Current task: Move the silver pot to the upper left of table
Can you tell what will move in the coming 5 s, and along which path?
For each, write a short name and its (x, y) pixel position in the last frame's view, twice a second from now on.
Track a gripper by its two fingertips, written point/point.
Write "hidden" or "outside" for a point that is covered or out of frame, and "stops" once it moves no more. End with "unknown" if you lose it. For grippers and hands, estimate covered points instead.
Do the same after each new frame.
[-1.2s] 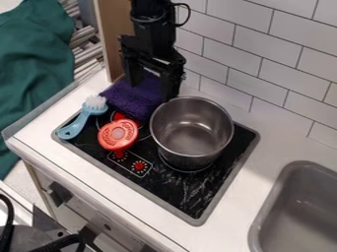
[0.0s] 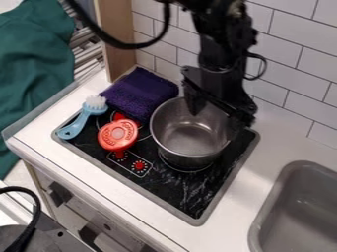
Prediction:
silver pot: (192, 133) (192, 133) (192, 133) (190, 130) (186, 121) (180, 98) (148, 81) (142, 80) stops
black robot gripper: (194, 115)/(231, 139) (200, 127)/(235, 148) (206, 140)/(239, 158) (212, 147)/(232, 158) (214, 141)/(220, 145) (211, 118)/(218, 121) (178, 98)/(184, 101) (169, 95)/(175, 98) (161, 92)/(171, 96) (154, 87)/(176, 96) (154, 79)/(190, 89)

